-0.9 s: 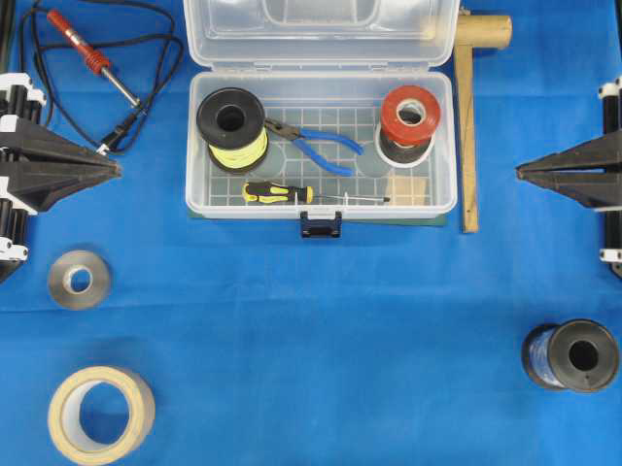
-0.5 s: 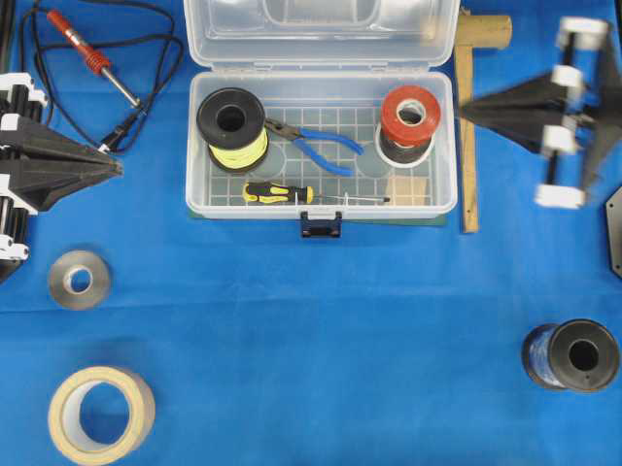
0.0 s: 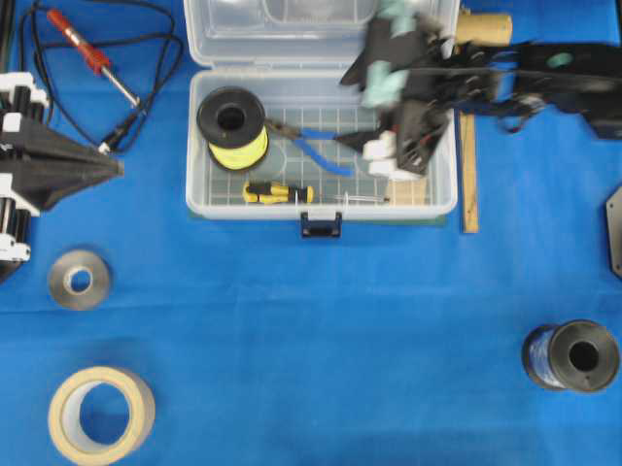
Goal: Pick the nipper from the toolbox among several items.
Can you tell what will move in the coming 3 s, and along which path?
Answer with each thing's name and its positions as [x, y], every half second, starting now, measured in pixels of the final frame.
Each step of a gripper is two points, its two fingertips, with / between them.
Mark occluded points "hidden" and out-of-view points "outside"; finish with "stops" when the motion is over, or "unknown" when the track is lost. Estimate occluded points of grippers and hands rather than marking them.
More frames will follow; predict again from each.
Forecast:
blue-handled nipper: [314, 146] [314, 146] [314, 142] [315, 122] [315, 169] [317, 303] [320, 317]
robot's right gripper: [332, 141]/[346, 81] [315, 160]/[328, 111] [315, 144]/[318, 131] [315, 121]/[318, 107] [334, 177]/[335, 160] [326, 310]/[324, 293] [330, 320]/[330, 305]

